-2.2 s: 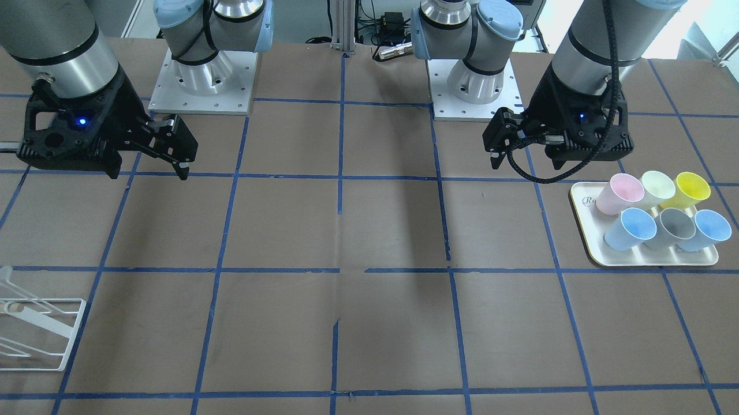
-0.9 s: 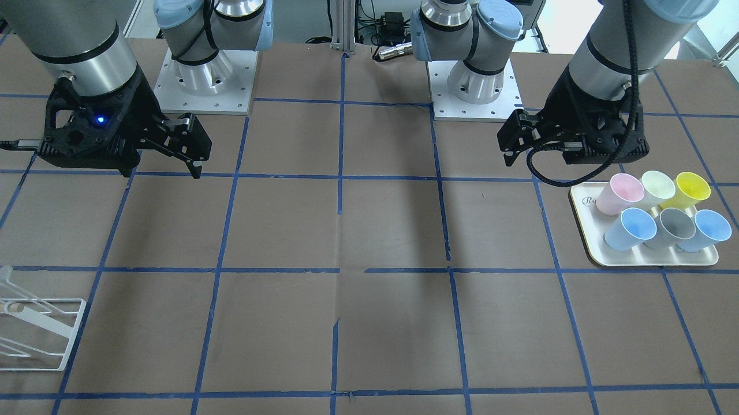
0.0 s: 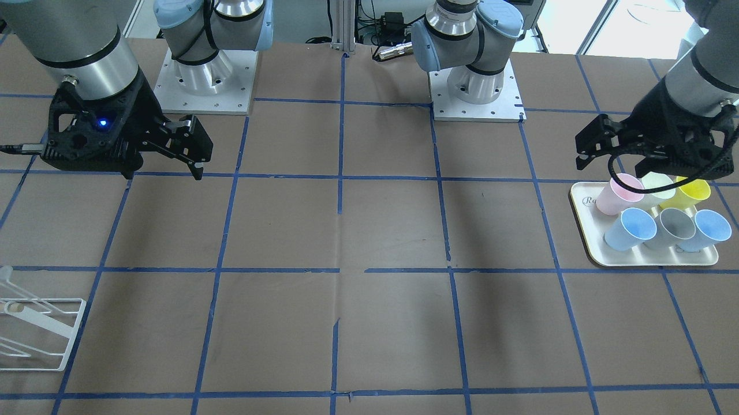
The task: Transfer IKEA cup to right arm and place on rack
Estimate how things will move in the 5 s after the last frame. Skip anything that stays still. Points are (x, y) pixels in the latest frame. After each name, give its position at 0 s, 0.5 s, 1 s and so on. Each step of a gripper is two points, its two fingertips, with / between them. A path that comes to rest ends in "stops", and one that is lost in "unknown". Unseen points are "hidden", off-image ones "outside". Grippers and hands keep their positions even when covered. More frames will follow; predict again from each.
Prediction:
light blue cup: (629, 228) (629, 228) (629, 228) (629, 228) (629, 228) (629, 228) (628, 228) (623, 228) (612, 229) (600, 229) (562, 219)
robot's left gripper: (634, 173)/(580, 166) (687, 187)/(636, 173) (700, 205)/(652, 188) (691, 223)/(649, 202) (677, 238)/(644, 219) (675, 244)/(644, 225) (666, 244)/(640, 228) (657, 245)/(636, 232) (644, 241)/(643, 241) (637, 245)/(636, 244) (576, 226)/(575, 226)
robot's right gripper: (197, 175)/(134, 174) (198, 175)/(135, 174) (198, 175)/(136, 174) (198, 175)/(135, 174) (198, 175)/(135, 174) (198, 175)/(135, 174) (198, 175)/(135, 174) (199, 175)/(136, 174) (199, 175)/(136, 175) (199, 174)/(136, 174) (215, 163)/(154, 168)

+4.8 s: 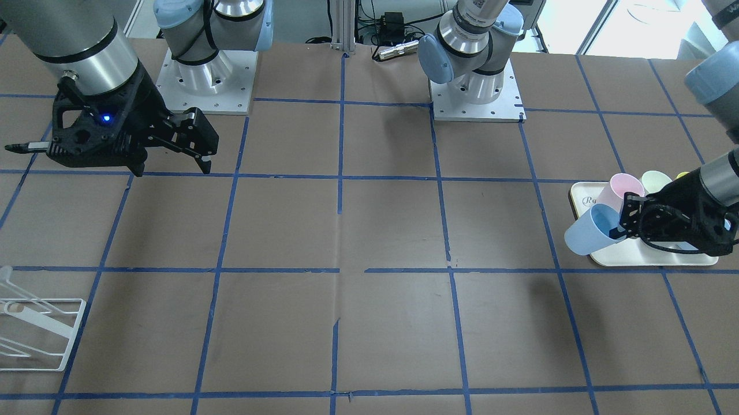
light blue cup: (593, 229) (520, 205) (454, 187) (387, 169) (332, 153) (317, 146) (305, 140) stops
robot's left gripper: (608, 238)/(607, 237) (533, 211)/(533, 210) (452, 183)/(452, 182) (378, 167)/(379, 166) (333, 156)/(333, 156) (312, 147)/(313, 146) stops
robot's right gripper: (206, 169)/(144, 171) (224, 157)/(164, 167) (242, 140)/(186, 173) (221, 149)/(180, 201) (224, 129)/(191, 195) (279, 115)/(261, 180) (282, 106)/(265, 172) (283, 107)/(261, 178) (290, 108)/(269, 179) (312, 107)/(295, 177) (314, 114)/(300, 177)

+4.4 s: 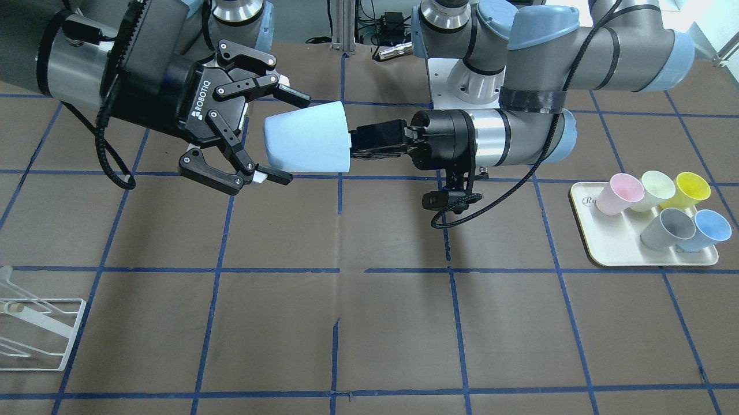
light blue cup: (307, 138) (308, 143) (310, 147) (303, 153) (229, 176) (155, 198) (99, 218) (62, 236) (26, 253) (10, 264) (10, 269)
robot's left gripper: (314, 144)/(314, 143) (315, 143)/(315, 143) (315, 145)/(317, 142) (322, 149)/(329, 141) (365, 167)/(380, 162) (429, 161)/(429, 156) (507, 165)/(477, 164) (557, 151)/(513, 155) (515, 150)/(465, 152) (514, 161)/(463, 161) (527, 159)/(475, 160)
robot's right gripper: (309, 106)/(292, 177) (313, 110)/(297, 178) (314, 119)/(300, 176) (310, 123)/(297, 175) (267, 149)/(248, 195) (182, 174)/(155, 213) (58, 206)/(25, 243) outside outside (2, 237)/outside (4, 244)/outside

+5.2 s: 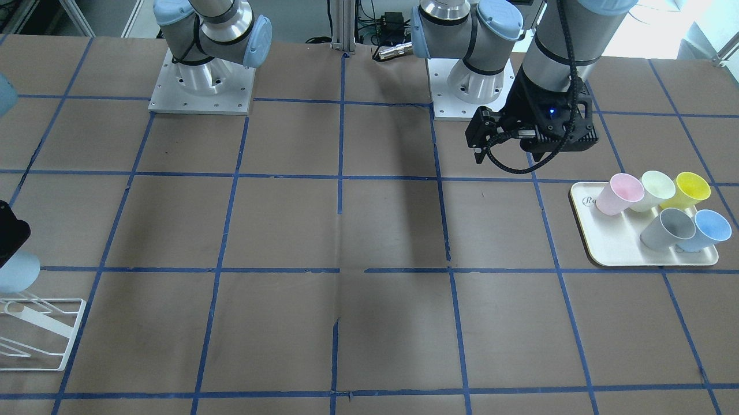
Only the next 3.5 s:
light blue cup: (10, 271) (17, 276) (23, 281) stops
robot's left gripper: (531, 159)/(479, 160) (537, 158)/(485, 160) (537, 157)/(485, 159) (538, 155)/(485, 157) (539, 145)/(486, 147) (533, 146)/(481, 145) stops
robot's right gripper: (4, 245)/outside (4, 247)/outside (7, 240)/outside (2, 237)/outside (84, 210)/(13, 244) (179, 195)/(112, 207) (190, 200)/(126, 197) (185, 185)/(121, 181)

